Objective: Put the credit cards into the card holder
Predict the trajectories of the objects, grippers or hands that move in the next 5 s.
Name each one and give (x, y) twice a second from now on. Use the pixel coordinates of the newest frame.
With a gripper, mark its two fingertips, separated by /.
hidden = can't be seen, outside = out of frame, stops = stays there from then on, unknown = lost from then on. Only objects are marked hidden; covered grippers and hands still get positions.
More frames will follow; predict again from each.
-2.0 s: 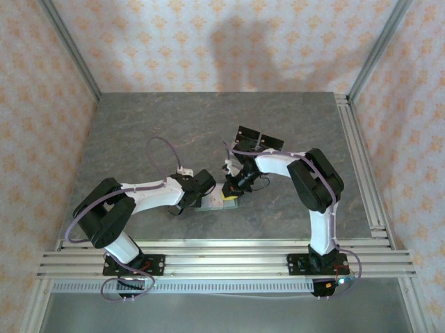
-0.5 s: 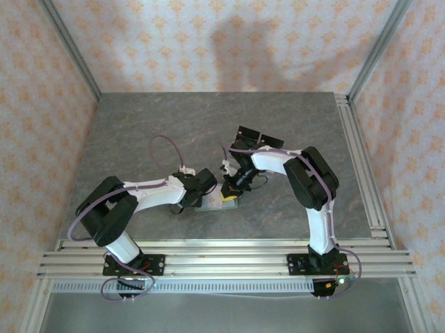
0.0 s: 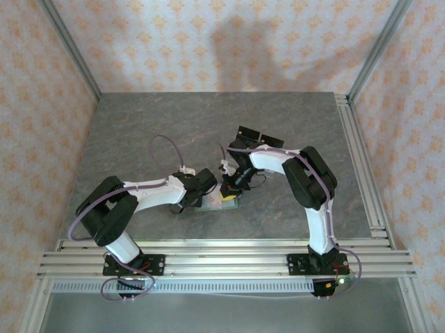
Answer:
robot's left gripper: (168, 193)/(192, 197) (168, 193)/(192, 197) (167, 192)/(191, 196) (169, 187)/(193, 188) (172, 186)/(196, 187) (172, 189)/(197, 189) stops
robot's right gripper: (223, 199)/(223, 199) (219, 198)/(224, 198) (228, 194)/(235, 195) (223, 186)/(231, 189) (223, 188)/(231, 192) (221, 192)/(229, 196) (222, 193)/(229, 197) (221, 194)/(228, 198) (224, 197)/(231, 201) (220, 198)/(227, 202) (222, 199)/(223, 199)

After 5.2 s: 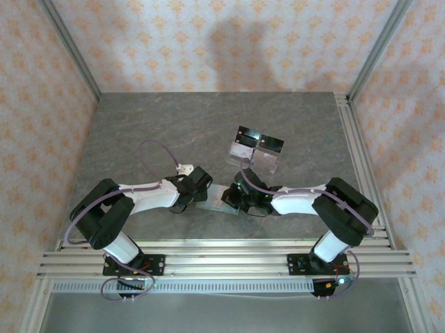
pale pink credit card: (220, 198) (224, 199) (224, 201) (228, 198) (236, 194) (238, 199) (236, 204) (235, 201) (233, 199) (230, 197) (227, 195)
green card holder with clear sleeves: (219, 198) (219, 198) (219, 198) (221, 200) (227, 204) (229, 206) (229, 205) (229, 203) (225, 201) stops
robot's left gripper: (175, 192)/(199, 191) (175, 192)/(199, 191) (175, 192)/(199, 191) (177, 196)/(201, 196) (176, 201)/(201, 201) (184, 200)/(209, 201) (185, 204)/(209, 206) (186, 199)/(210, 202) (180, 193)/(204, 197) (179, 189)/(204, 194) (177, 196)/(202, 200)
robot's right gripper: (223, 198)/(223, 198) (230, 198)/(230, 198) (229, 202)/(229, 202) (230, 200)/(230, 200) (238, 194)/(238, 194) (243, 202)/(243, 202) (240, 204)/(240, 204) (239, 202)/(239, 202) (238, 200)/(238, 200) (234, 196)/(234, 196) (231, 195)/(231, 195)

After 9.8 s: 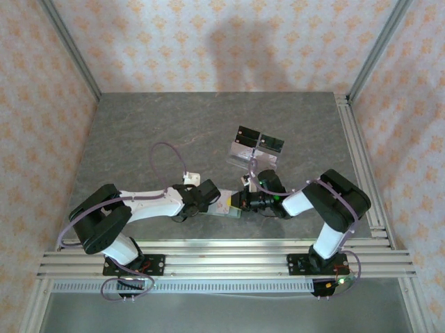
robot's right gripper: (228, 203)/(228, 203) (227, 203)/(227, 203) (226, 203)/(226, 203) (226, 201)/(226, 201) (226, 200)/(226, 200) (228, 200)/(228, 200) (227, 201)/(227, 201) (225, 200)/(225, 200) (223, 199)/(223, 199) (220, 196)/(225, 198) (227, 193)/(234, 196)

